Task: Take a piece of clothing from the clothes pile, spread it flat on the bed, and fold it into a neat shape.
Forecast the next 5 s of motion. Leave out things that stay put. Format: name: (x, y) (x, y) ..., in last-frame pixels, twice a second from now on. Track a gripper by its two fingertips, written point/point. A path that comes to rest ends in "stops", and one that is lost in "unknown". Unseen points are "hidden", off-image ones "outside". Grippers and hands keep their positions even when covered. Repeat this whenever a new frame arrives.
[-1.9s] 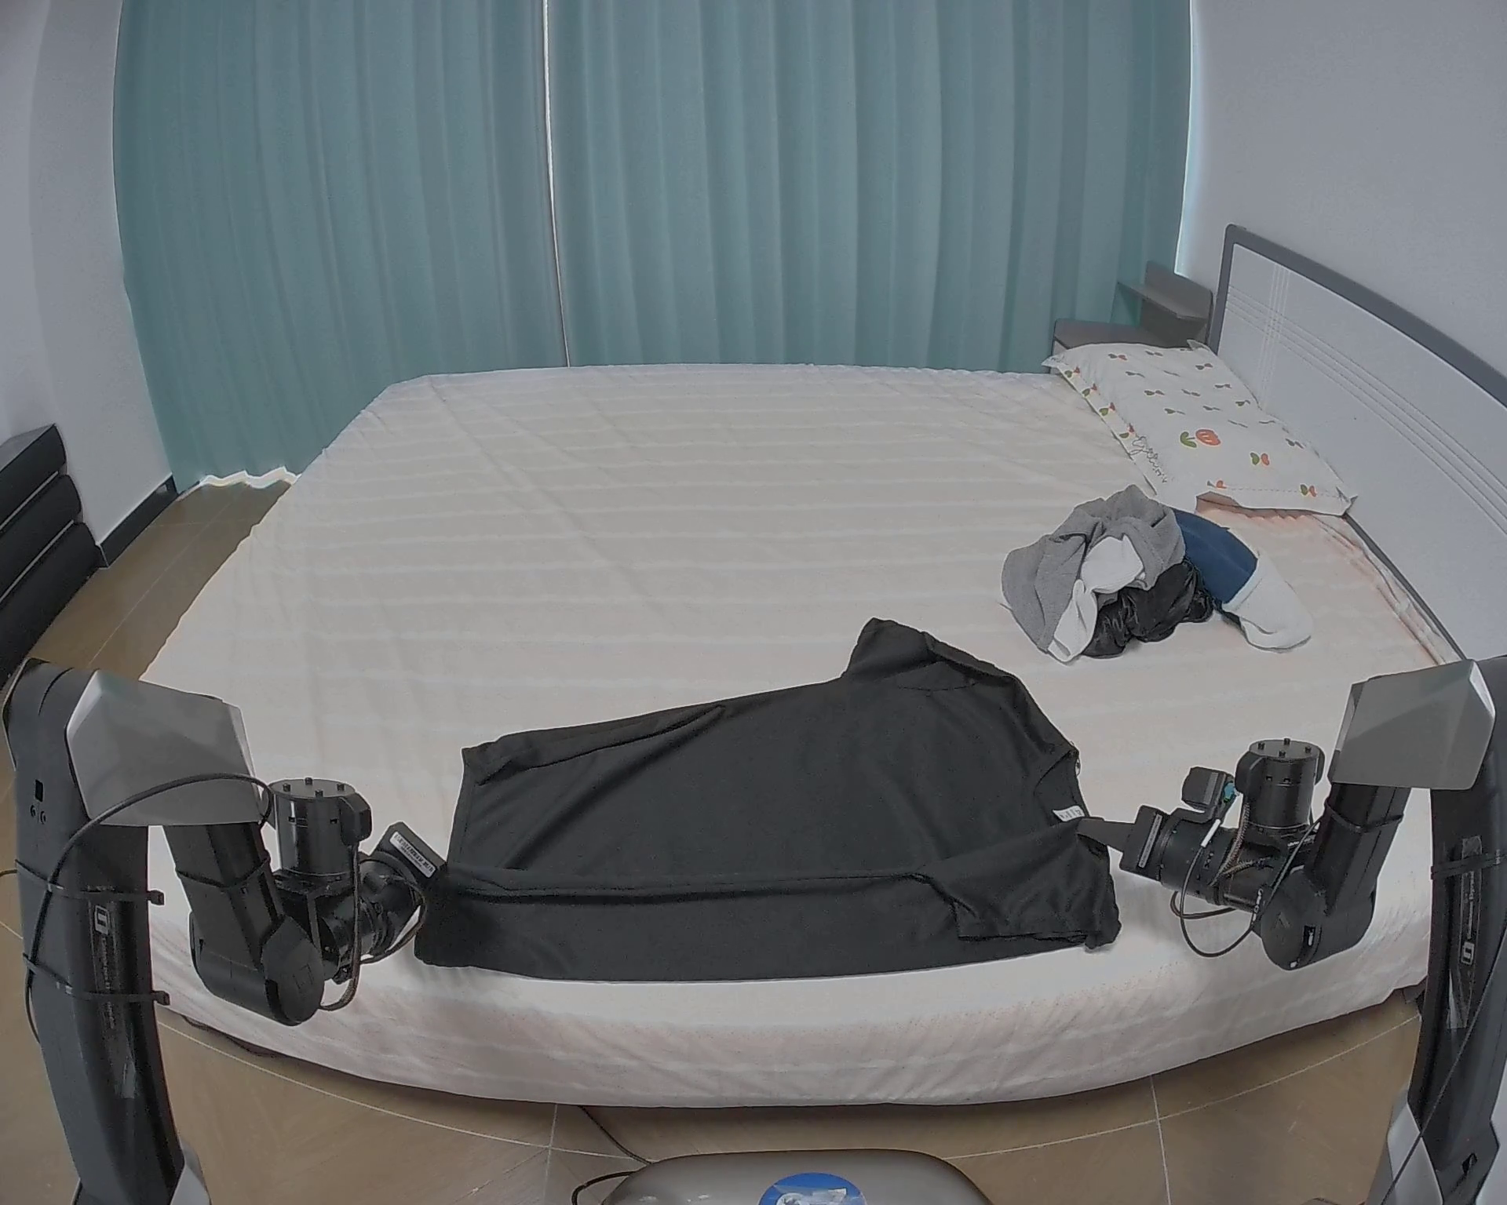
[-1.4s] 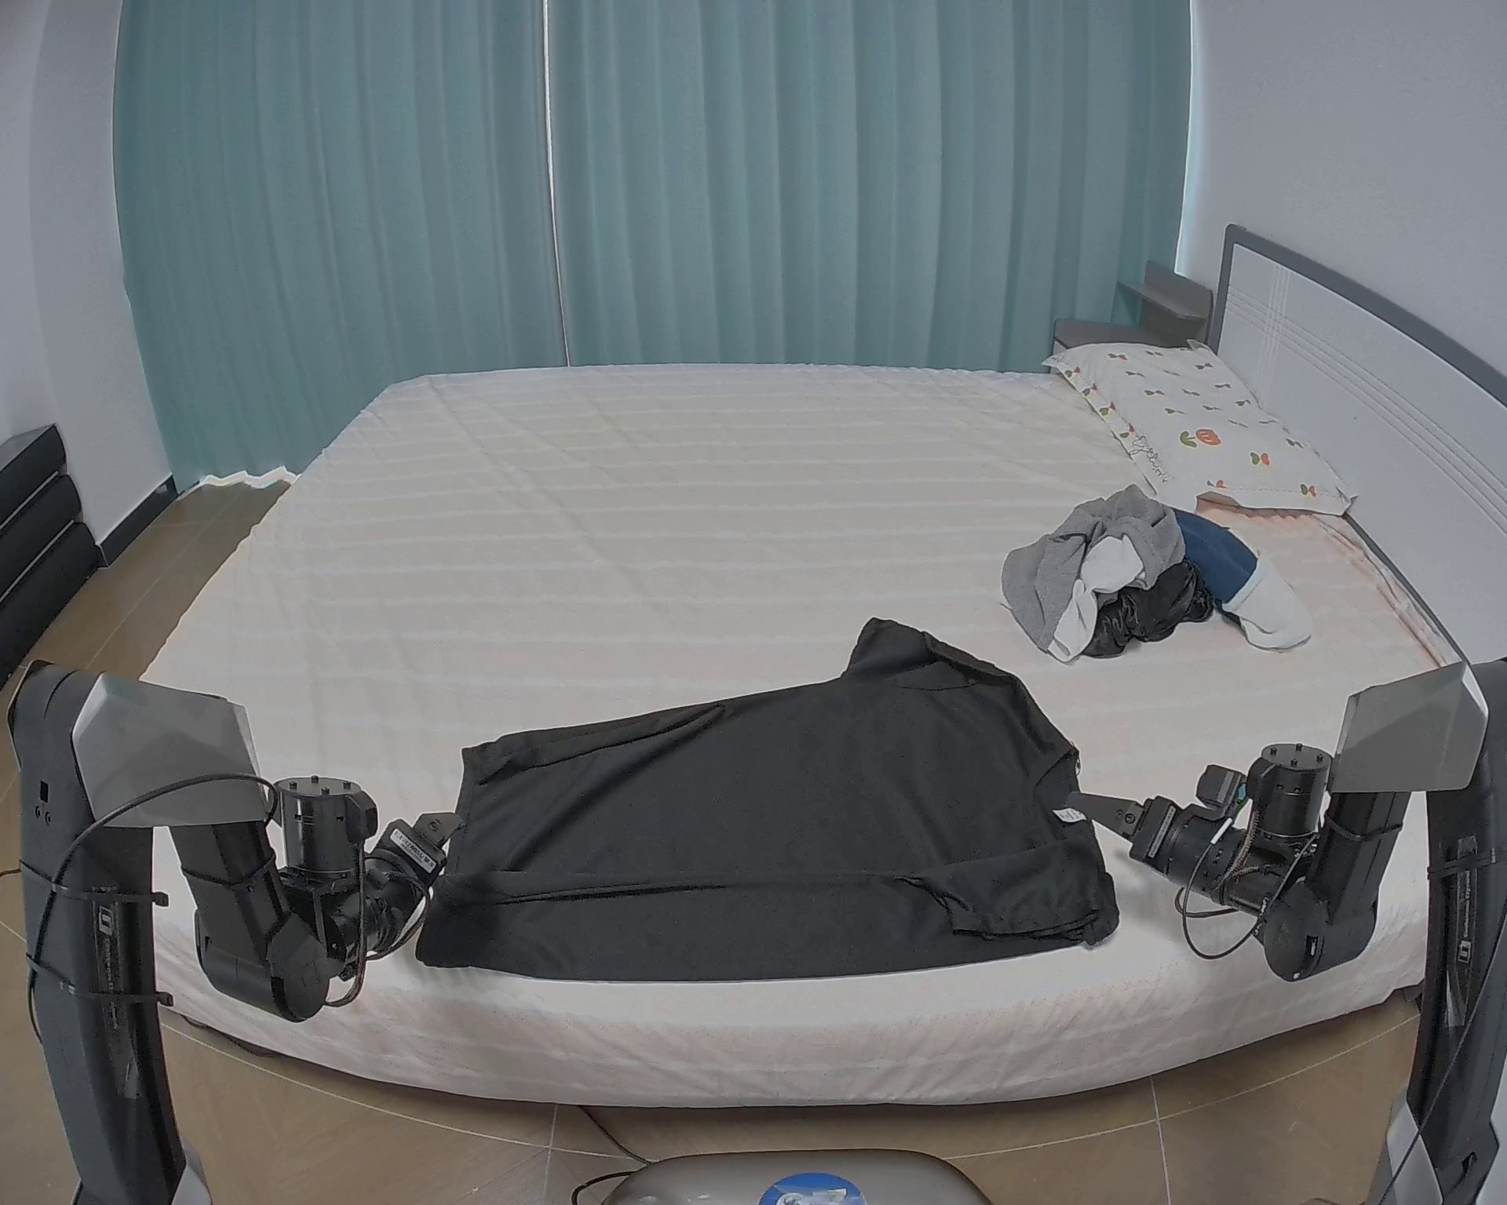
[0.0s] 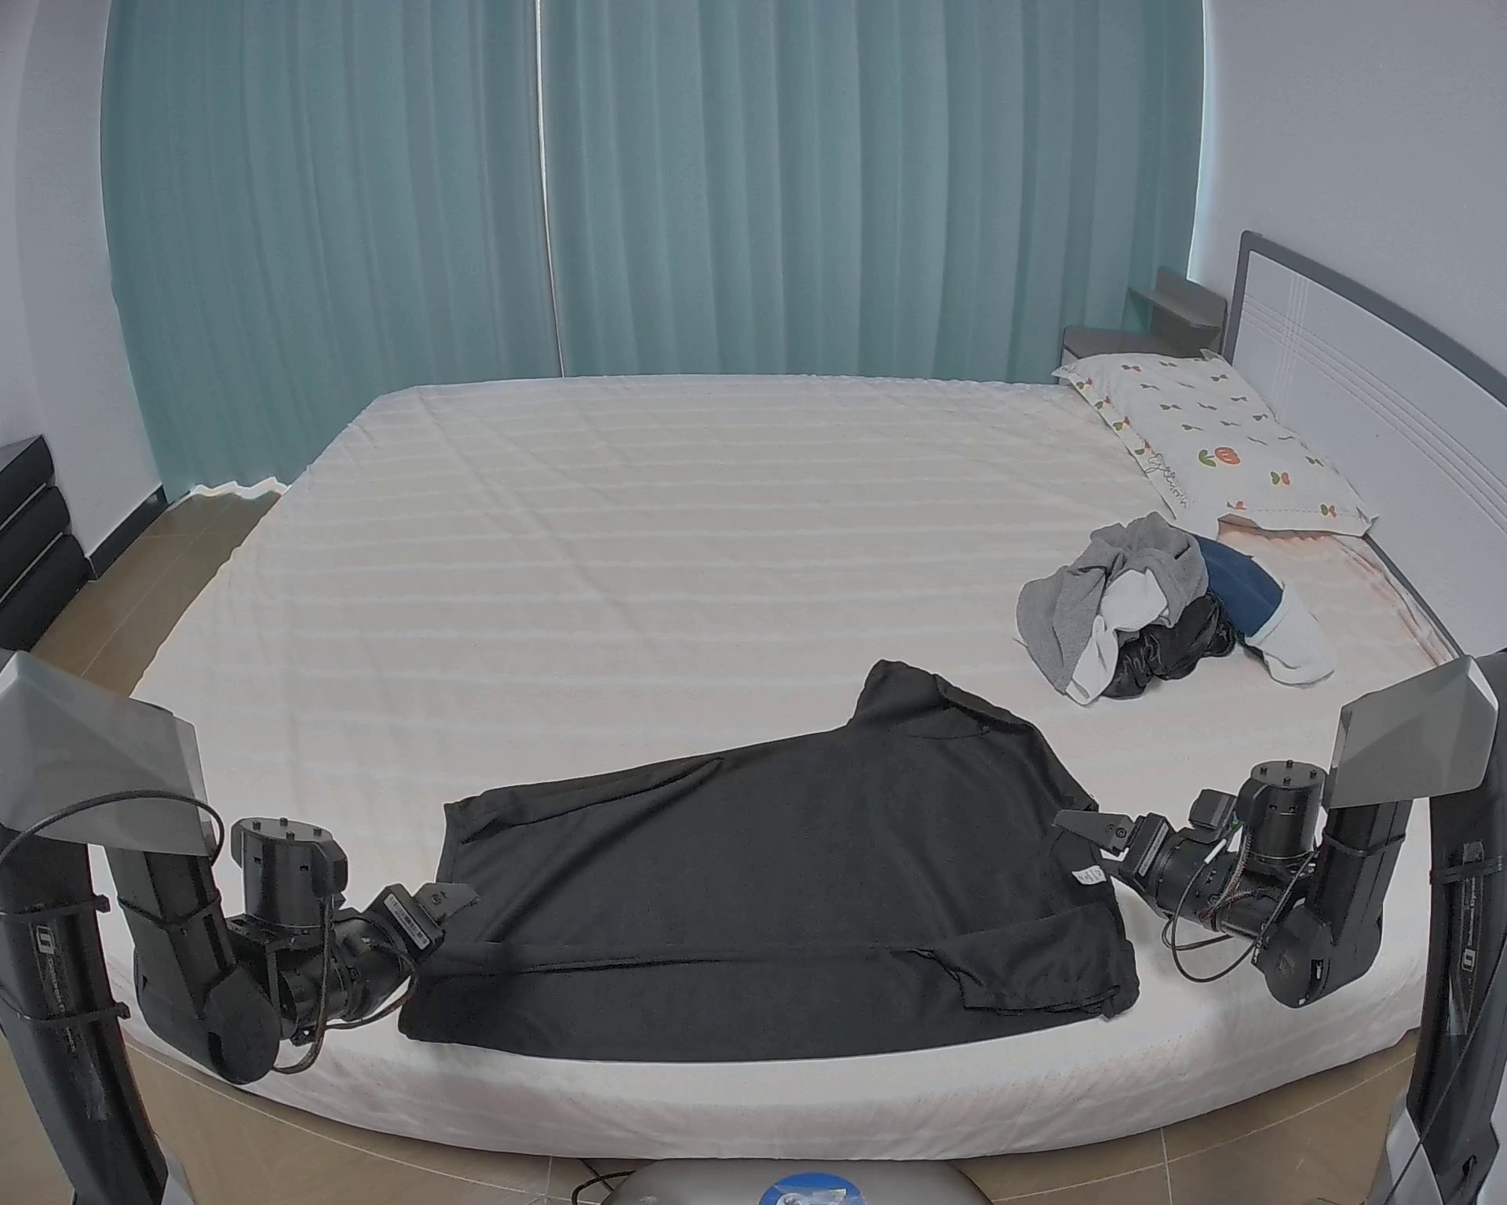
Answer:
robot's left gripper: (405, 959)/(470, 893) (454, 988)/(530, 932) (447, 948)/(521, 893) (405, 894)/(454, 818) (395, 911)/(448, 841) (409, 957)/(476, 898) (481, 944)/(541, 869) (557, 933)/(633, 871) (561, 966)/(645, 915) (507, 940)/(584, 887) (465, 922)/(536, 863)

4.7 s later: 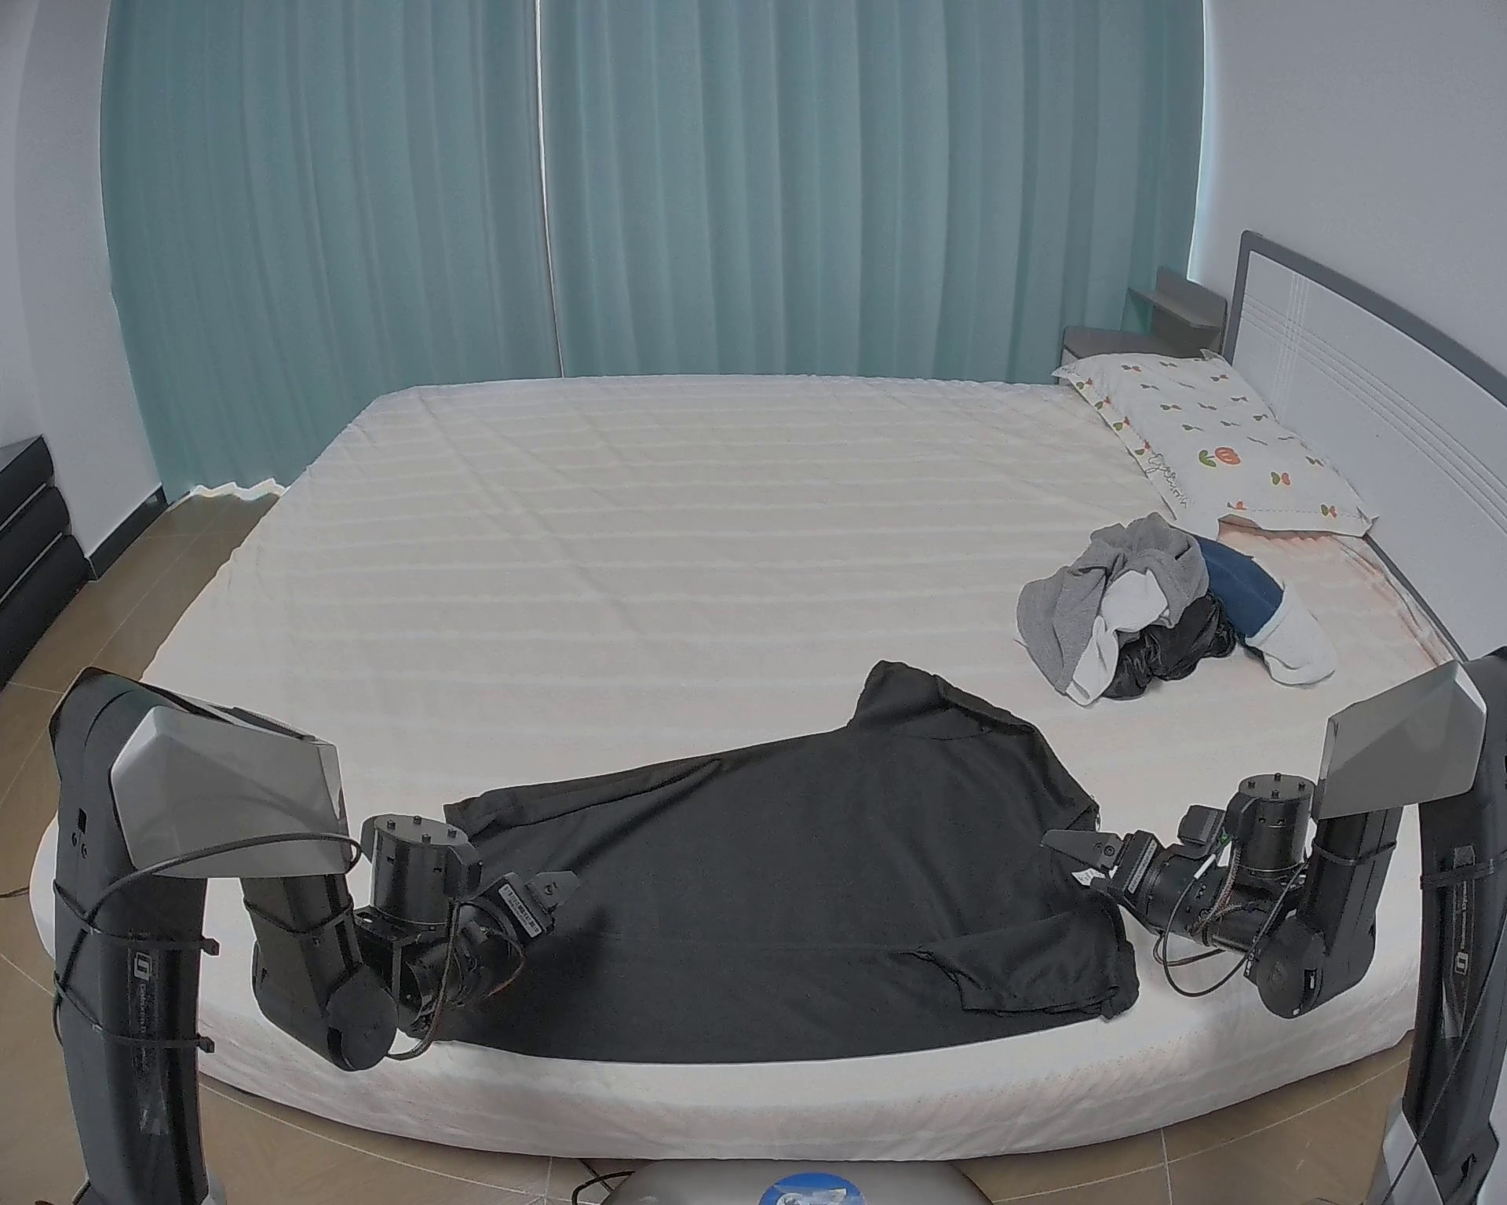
robot's left gripper: (495, 934)/(570, 879) (438, 909)/(505, 847) (399, 903)/(458, 837) (411, 928)/(481, 878) (440, 921)/(462, 907) (434, 927)/(438, 924) (429, 924)/(434, 922) (428, 923)/(433, 921) (417, 917)/(421, 914) stops
robot's right gripper: (1051, 830)/(1096, 874) (1048, 833)/(1094, 877) (1048, 834)/(1094, 877) (1050, 840)/(1096, 883) (1048, 841)/(1095, 884) (1049, 848)/(1102, 884) (1043, 873)/(1102, 898) (1052, 911)/(1099, 921) (1087, 909)/(1091, 910) (1099, 890)/(1102, 891) (1095, 875)/(1098, 876)

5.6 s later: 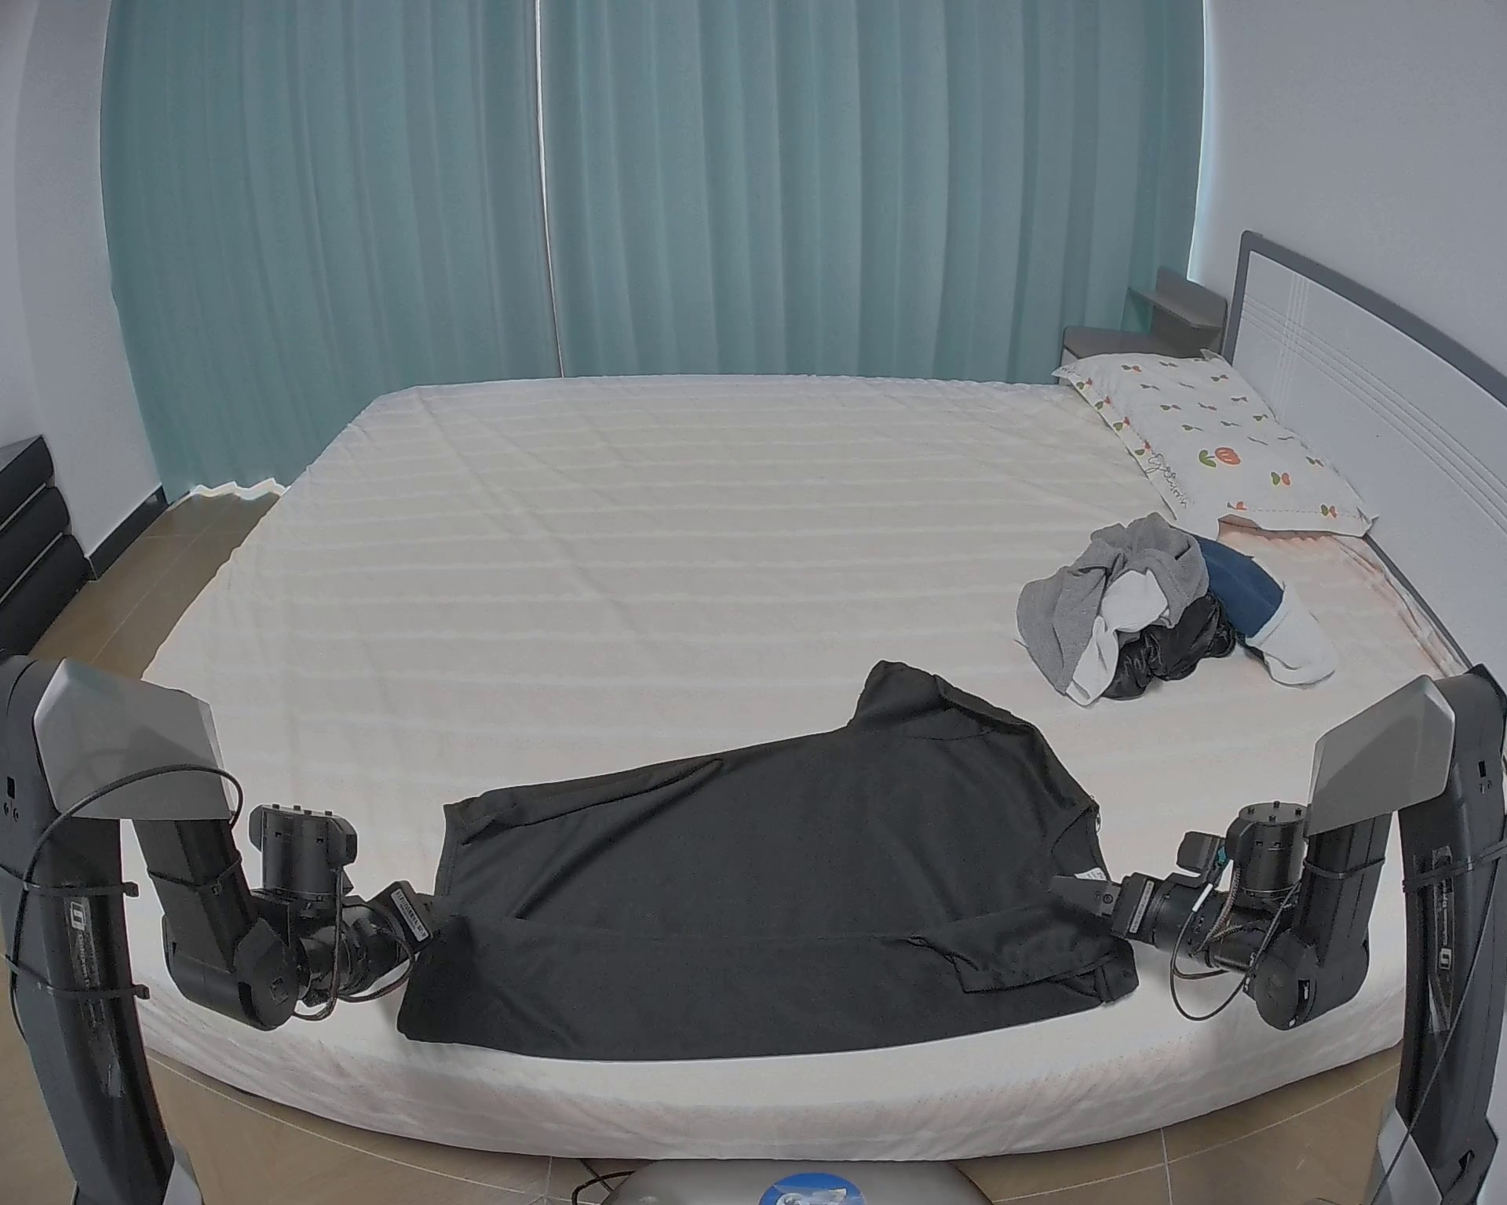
black T-shirt: (801, 887) (801, 887) (801, 866) (799, 845) stops
robot's right gripper: (1058, 874)/(1116, 890) (1081, 910)/(1148, 899) (1093, 949)/(1166, 917) (1097, 929)/(1174, 903) (1115, 916)/(1193, 892) (1148, 905)/(1225, 881) (1167, 892)/(1242, 869) (1142, 894)/(1210, 879) (1136, 919)/(1160, 913) (1162, 920)/(1167, 918) (1129, 886)/(1189, 886)

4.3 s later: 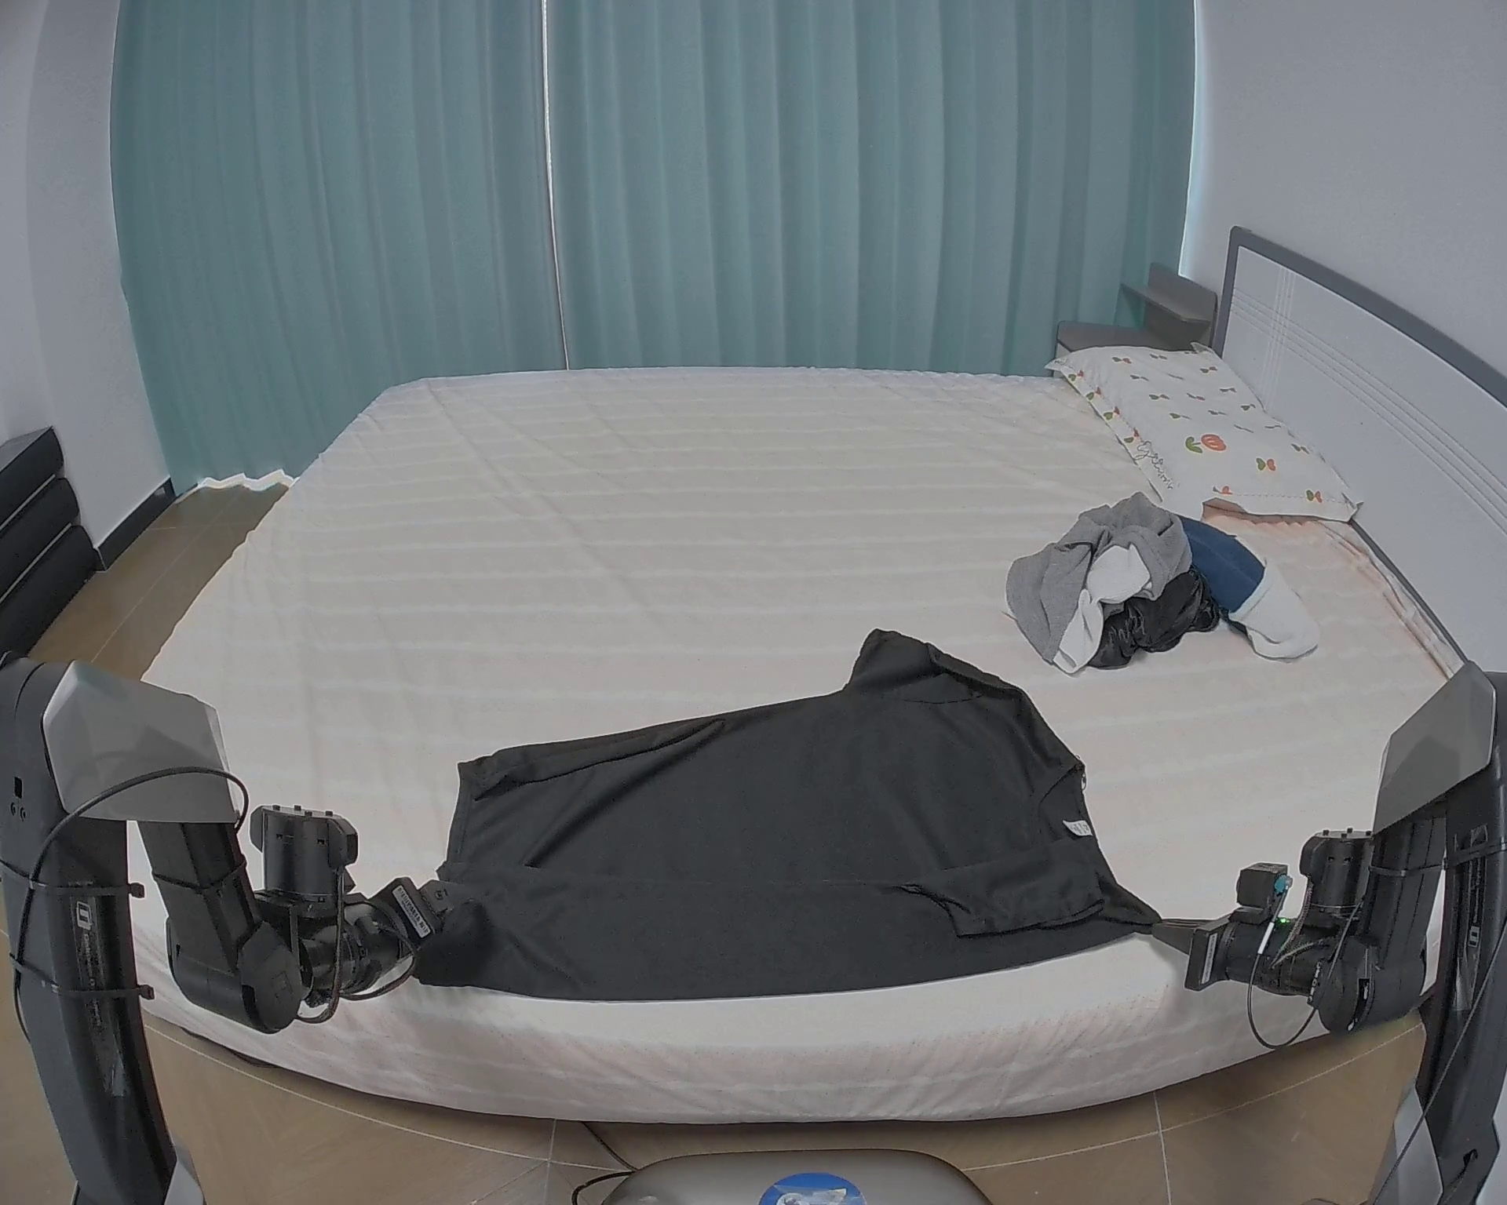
black T-shirt: (801, 840) (801, 840) (801, 840) (801, 840) (801, 840) (801, 840) (801, 840) (801, 840) (801, 840) (801, 862) (801, 894)
robot's left gripper: (393, 944)/(464, 893) (394, 944)/(464, 892) (398, 934)/(458, 870) (399, 924)/(457, 857) (399, 924)/(457, 857) (399, 923)/(457, 856) (399, 923)/(457, 856) (399, 922)/(457, 856) (400, 922)/(457, 856) (395, 917)/(452, 850) (394, 905)/(448, 835)
robot's right gripper: (1159, 921)/(1162, 920) (1139, 919)/(1198, 900) (1059, 878)/(1124, 898) (987, 876)/(1057, 921) (987, 874)/(1058, 921) (1015, 883)/(1040, 900) (1028, 905)/(1032, 907) (1031, 893)/(1035, 895) (1007, 908)/(1085, 940) (1059, 798)/(1129, 851) (1048, 805)/(1115, 859)

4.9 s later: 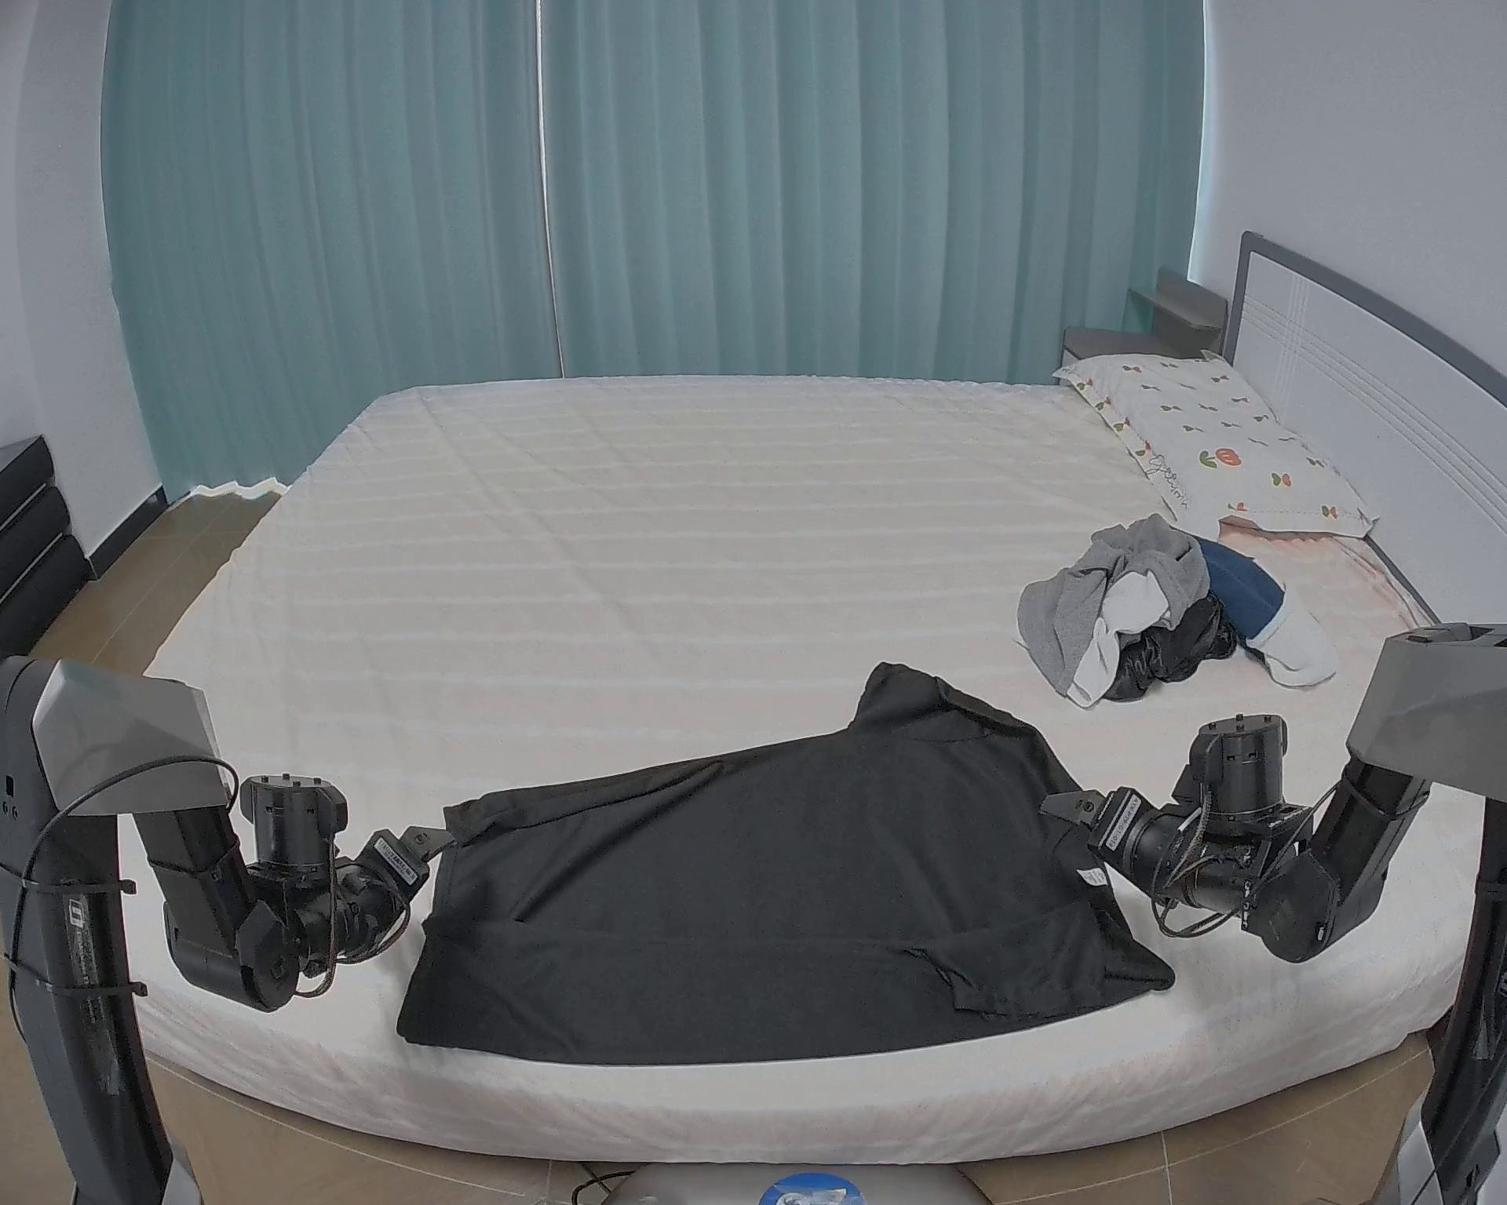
robot's left gripper: (394, 908)/(447, 838) (405, 861)/(457, 788) (473, 874)/(537, 806) (486, 863)/(558, 807) (452, 772)/(517, 715) (421, 762)/(469, 695) (422, 800)/(483, 748) (432, 817)/(494, 769) (449, 786)/(453, 782) stops
robot's right gripper: (1051, 798)/(1117, 852) (1041, 820)/(1105, 874) (1070, 798)/(1119, 863) (1069, 808)/(1117, 872) (1067, 809)/(1116, 873) (1065, 814)/(1114, 876) (1063, 815)/(1113, 878) (1063, 815)/(1112, 877) (1056, 773)/(1111, 827) (1024, 721)/(1090, 758) (1002, 736)/(1046, 752)

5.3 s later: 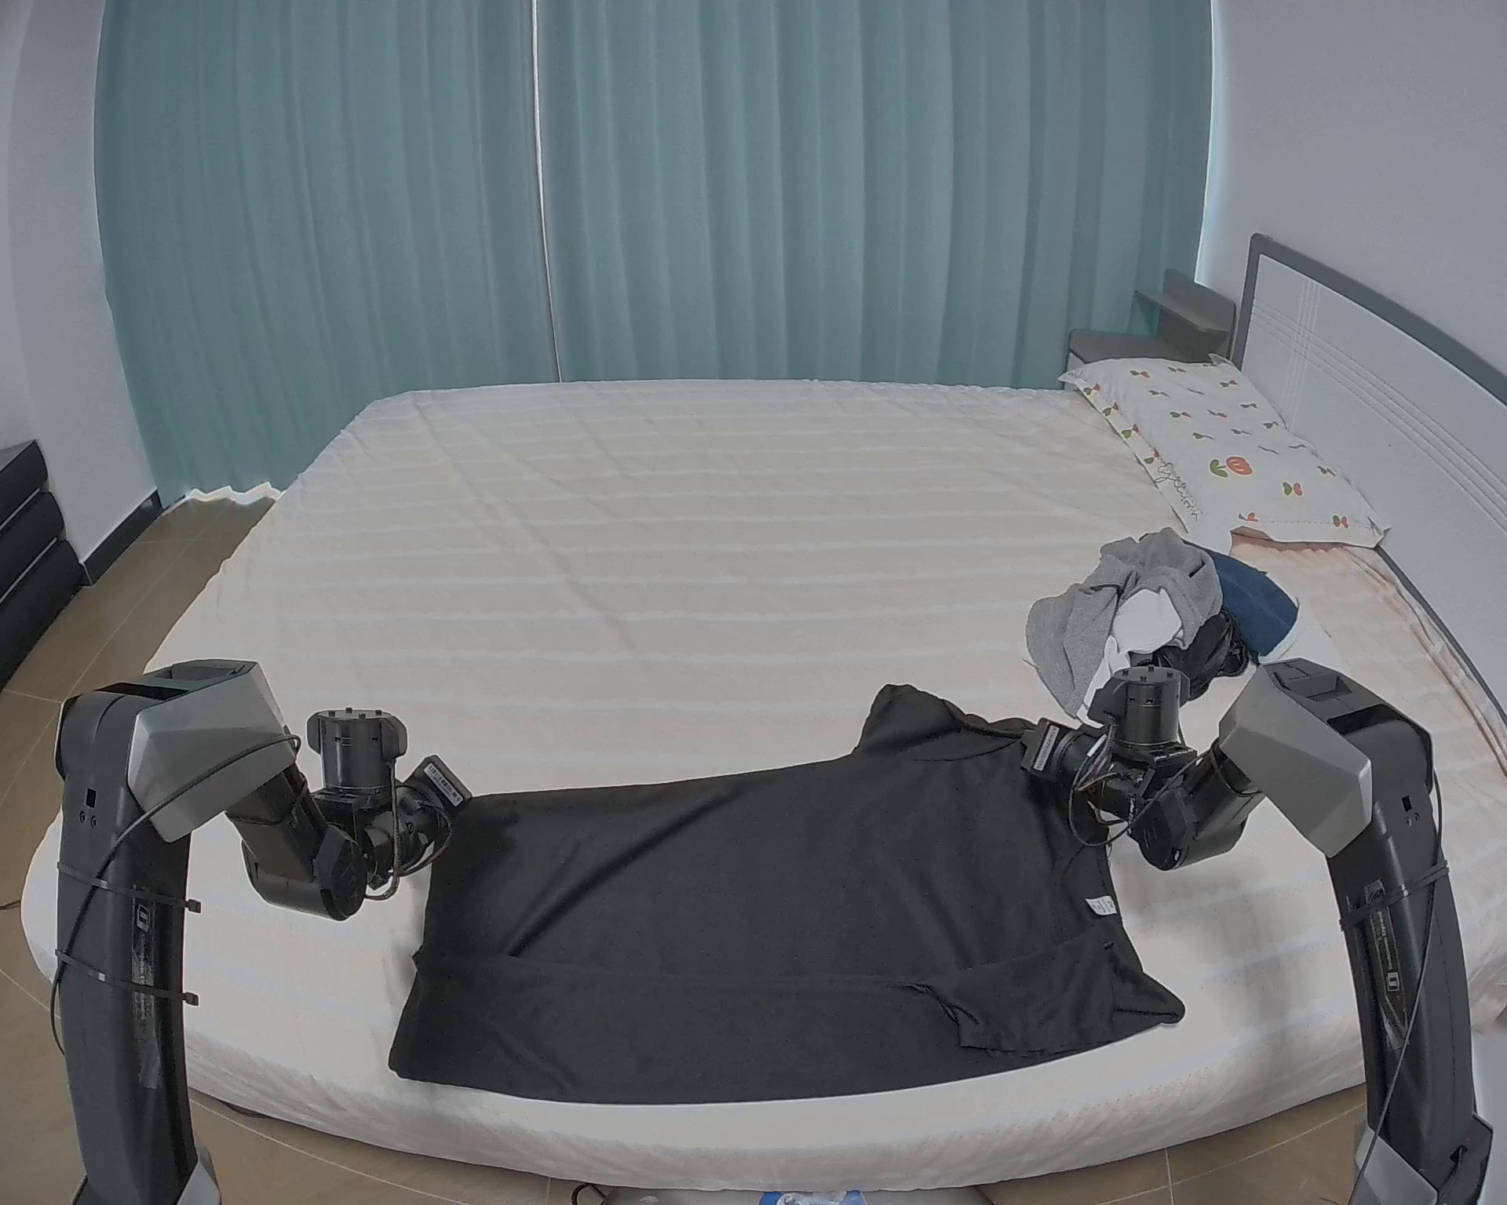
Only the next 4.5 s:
black T-shirt: (794, 911) (789, 908) (784, 908) (784, 920) (791, 939) (793, 965) stops
robot's left gripper: (449, 796)/(453, 792) (441, 769)/(444, 765) (431, 756)/(434, 752) (430, 770)/(434, 767) (427, 796)/(430, 793) (407, 855)/(410, 852) (417, 916)/(422, 913) (404, 936)/(431, 923) (359, 913)/(425, 867) (396, 882)/(458, 828)
robot's right gripper: (1031, 729)/(1035, 731) (1048, 721)/(1052, 723) (1061, 717)/(1064, 719) (1069, 749)/(1072, 751) (1082, 790)/(1085, 792) (1095, 895)/(1099, 895) (1112, 931)/(1116, 932) (1111, 933)/(1119, 935) (1111, 855)/(1168, 890) (1102, 838)/(1146, 888)

